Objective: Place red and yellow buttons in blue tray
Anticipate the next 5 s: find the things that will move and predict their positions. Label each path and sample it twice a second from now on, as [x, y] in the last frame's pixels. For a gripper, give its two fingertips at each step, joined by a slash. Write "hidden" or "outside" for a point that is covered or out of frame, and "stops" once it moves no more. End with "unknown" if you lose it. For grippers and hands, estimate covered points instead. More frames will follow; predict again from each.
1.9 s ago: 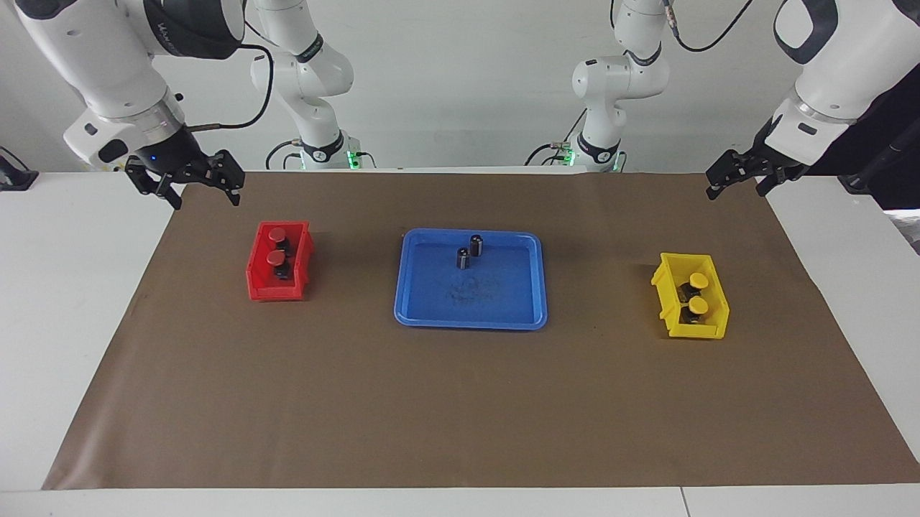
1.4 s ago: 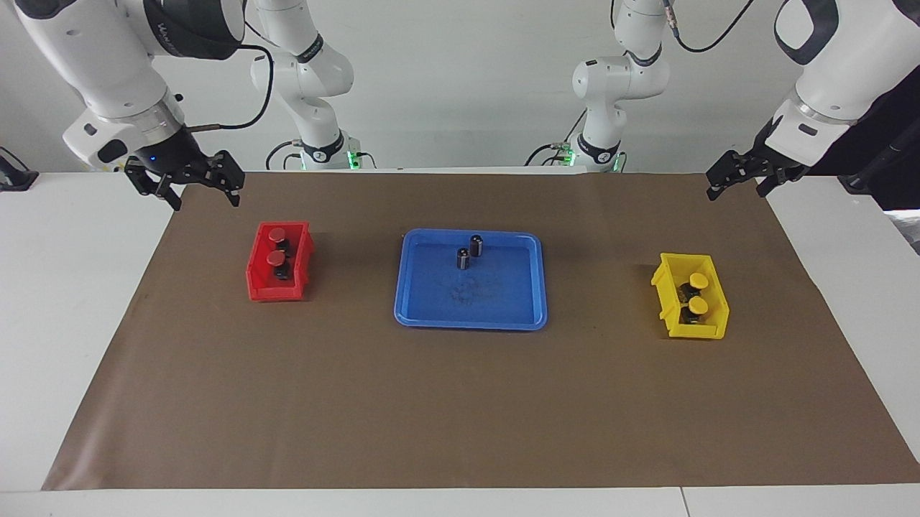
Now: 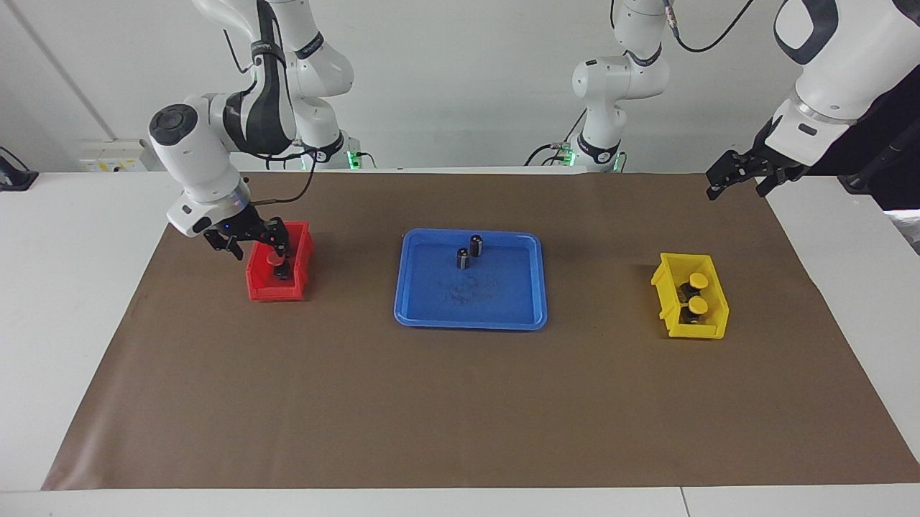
red push button: [279, 264] [279, 264] [279, 264] [279, 264] [275, 262] [316, 263] [402, 272] [448, 278] [460, 282] stops
robot's left gripper: [714, 196]/[761, 192] [714, 196]/[761, 192] [714, 195]/[760, 192] [713, 194]/[759, 191] [713, 194]/[759, 190] [713, 194]/[759, 190] [712, 195]/[759, 192] [709, 223]/[755, 221] [695, 268]/[737, 266] [692, 298]/[725, 296] [692, 304]/[721, 302]
robot's right gripper: [241, 257]/[279, 254] [252, 261]/[284, 259] [259, 264]/[287, 262] [266, 264]/[285, 263] [261, 260]/[279, 258] [292, 263]/[312, 261] [405, 267]/[424, 266] [443, 281]/[461, 279] [449, 282]/[470, 281] [396, 277]/[424, 277] [284, 225]/[313, 222]

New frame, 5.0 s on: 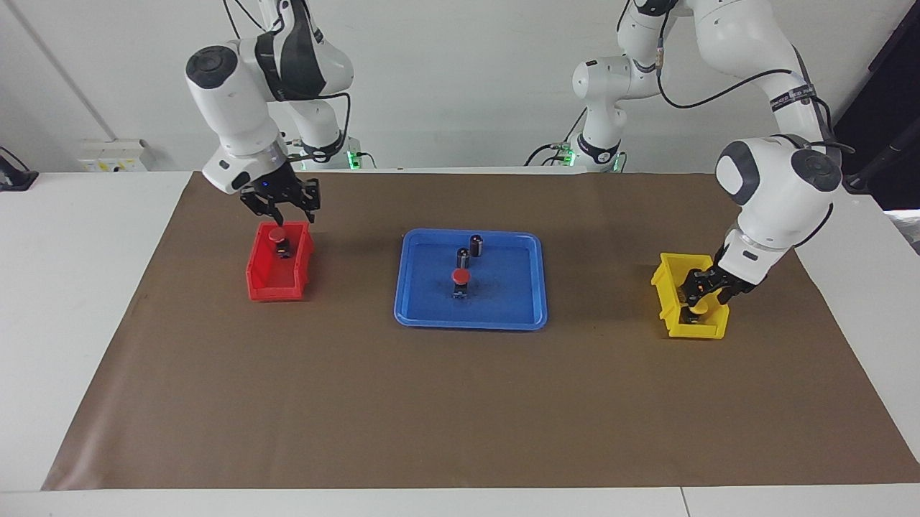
red push button: [280, 243] [280, 243] [280, 243] [280, 243] [280, 243] [280, 243] [280, 243] [280, 243] [276, 244] [274, 246] [325, 263]
yellow push button: [694, 310] [694, 310] [694, 310] [694, 310] [657, 304] [619, 297] [572, 292] [508, 294] [493, 288] stops
robot's left gripper: [692, 304]/[721, 302] [690, 309]/[717, 307] [686, 308]/[711, 305] [689, 308]/[709, 306] [693, 309]/[710, 307] [712, 286]/[732, 284] [546, 279]/[565, 278] [500, 286]/[519, 286] [487, 283]/[505, 282] [484, 285]/[515, 282] [566, 274]/[608, 270]
robot's right gripper: [283, 224]/[312, 221] [234, 220]/[261, 216] [251, 239]/[278, 234] [257, 242]/[282, 237] [261, 241]/[286, 236] [264, 241]/[287, 236] [266, 241]/[288, 236] [269, 240]/[289, 236] [268, 241]/[285, 237] [251, 238]/[269, 234] [317, 258]/[337, 255]

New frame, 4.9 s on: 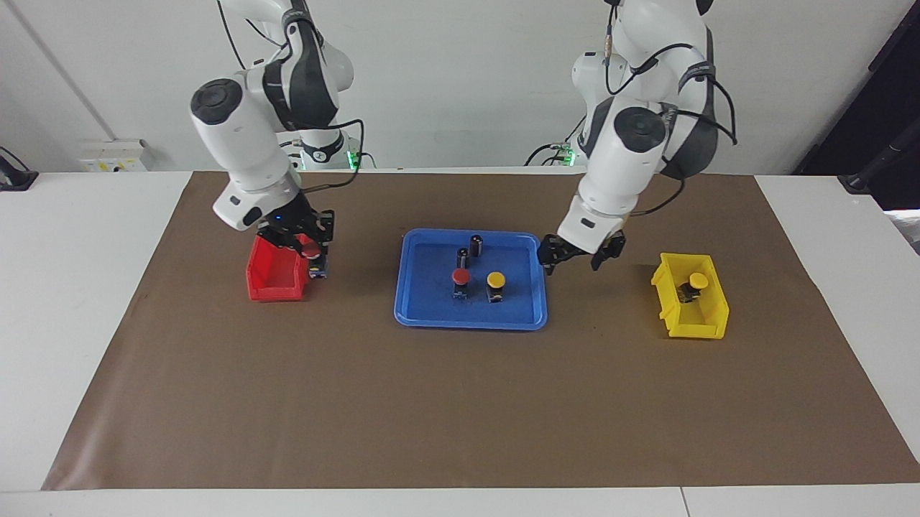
red push button: [313, 261] [403, 277] [413, 278] [420, 278] stops
yellow push button: [693, 287] [693, 287] [693, 287] [693, 287] [693, 287] [693, 287] [693, 287] [698, 286] [636, 280] [562, 278] [526, 282]
robot's left gripper: [550, 272]/[592, 268] [649, 284]/[692, 282] [703, 286]/[740, 284] [690, 276]/[718, 275] [686, 279]/[711, 277] [687, 280]/[712, 278] [685, 280]/[710, 279] [692, 281]/[708, 280] [679, 264]/[698, 263] [533, 271]/[551, 271] [518, 274]/[535, 274]
robot's right gripper: [303, 254]/[322, 251] [394, 273]/[412, 271] [401, 278]/[419, 276] [412, 273]/[429, 271] [415, 275]/[435, 272] [402, 280]/[431, 276] [292, 250]/[338, 253] [201, 188]/[252, 194] [164, 183]/[217, 187] [128, 178]/[182, 179] [134, 178]/[188, 179]

